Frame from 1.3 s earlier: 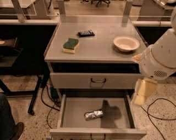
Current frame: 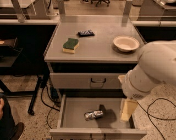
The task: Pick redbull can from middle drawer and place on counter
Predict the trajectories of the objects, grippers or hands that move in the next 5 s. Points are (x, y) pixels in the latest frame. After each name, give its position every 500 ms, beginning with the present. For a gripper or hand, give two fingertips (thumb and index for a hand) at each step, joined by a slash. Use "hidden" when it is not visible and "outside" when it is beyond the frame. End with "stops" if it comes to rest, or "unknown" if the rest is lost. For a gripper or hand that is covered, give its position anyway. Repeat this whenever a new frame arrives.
robot gripper with yellow fingers: (123, 121)/(119, 77) (120, 122)/(118, 80) (115, 121)/(114, 83) (111, 121)/(111, 84) (109, 121)/(110, 88) (109, 122)/(110, 91) (107, 121)/(108, 91) (105, 123)/(105, 93) (103, 124)/(103, 94) (101, 124)/(101, 95) (99, 123)/(98, 95)
human hand: (1, 99)/(0, 103) (2, 101)/(0, 105) (7, 100)/(2, 106) (9, 104)/(5, 110) outside (7, 105)/(3, 110) outside (1, 107)/(0, 111) (3, 107)/(1, 111) (4, 108)/(1, 113) (1, 110)/(0, 114)

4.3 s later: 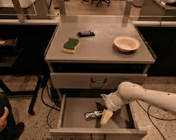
robot gripper with yellow fingers: (102, 124)/(101, 95) (100, 123)/(99, 95) (98, 123)/(98, 96) (97, 124)/(97, 98) (96, 124)/(96, 99) (95, 125)/(95, 100) (97, 126)/(97, 101) (96, 126)/(95, 102) (95, 124)/(94, 104) (94, 122)/(94, 106) (93, 118)/(94, 108)
human hand: (5, 107)/(1, 112) (2, 109)/(0, 114) (3, 110)/(1, 114) (7, 110)/(3, 115) (10, 109)/(5, 115) (12, 119)/(5, 123) (16, 121)/(4, 126) (15, 121)/(5, 125) (9, 117)/(3, 122) (5, 115)/(1, 119) outside

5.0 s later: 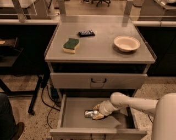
silver redbull can: (94, 114) (94, 114) (94, 113) (95, 113) (100, 112) (100, 112) (103, 113) (105, 111) (104, 108) (106, 102) (106, 95)
robot gripper with yellow fingers: (93, 118)/(94, 108) (93, 118)/(94, 108) (93, 118)/(94, 108) (94, 117)/(95, 108) (99, 117)/(100, 107) (99, 117)/(101, 107) (102, 119)/(104, 108) (104, 118)/(106, 106) (103, 114)/(105, 103) (105, 108)/(107, 97) (105, 101)/(108, 89)

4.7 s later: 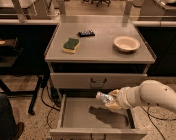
silver redbull can: (107, 99) (106, 93) (106, 84) (106, 73) (107, 63) (107, 58) (102, 51) (98, 46) (97, 45) stops
robot gripper with yellow fingers: (106, 105)/(108, 94) (105, 99)/(108, 87) (104, 90)/(108, 78) (105, 79)/(109, 67) (105, 69)/(109, 57) (104, 65)/(109, 52) (101, 58)/(105, 46) (97, 52)/(101, 40) (94, 51)/(99, 39) stops

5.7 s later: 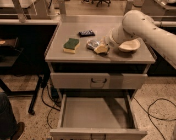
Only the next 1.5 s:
robot gripper with yellow fingers: (95, 51)/(100, 41) (95, 51)/(100, 41) (95, 51)/(100, 41) (94, 58)/(104, 36)

